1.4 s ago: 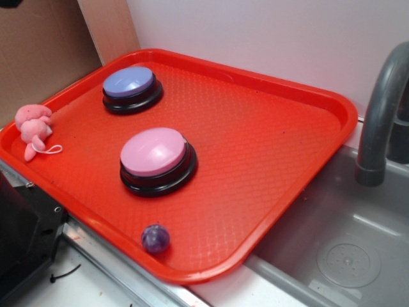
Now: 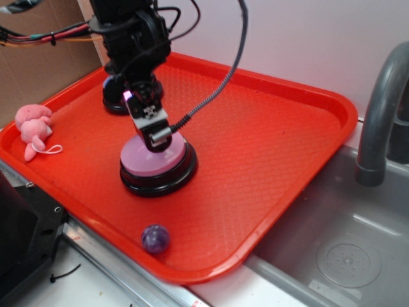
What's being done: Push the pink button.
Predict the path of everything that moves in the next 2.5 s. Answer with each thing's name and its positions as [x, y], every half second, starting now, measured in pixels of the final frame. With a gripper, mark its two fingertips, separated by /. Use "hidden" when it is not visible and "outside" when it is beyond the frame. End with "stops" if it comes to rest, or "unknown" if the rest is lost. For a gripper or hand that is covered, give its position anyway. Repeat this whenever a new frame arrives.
robot's right gripper: [143, 108]/[163, 136] [161, 126]/[181, 154] [166, 126]/[186, 154] [135, 97]/[158, 123] [115, 75]/[140, 100] [102, 60]/[128, 85]

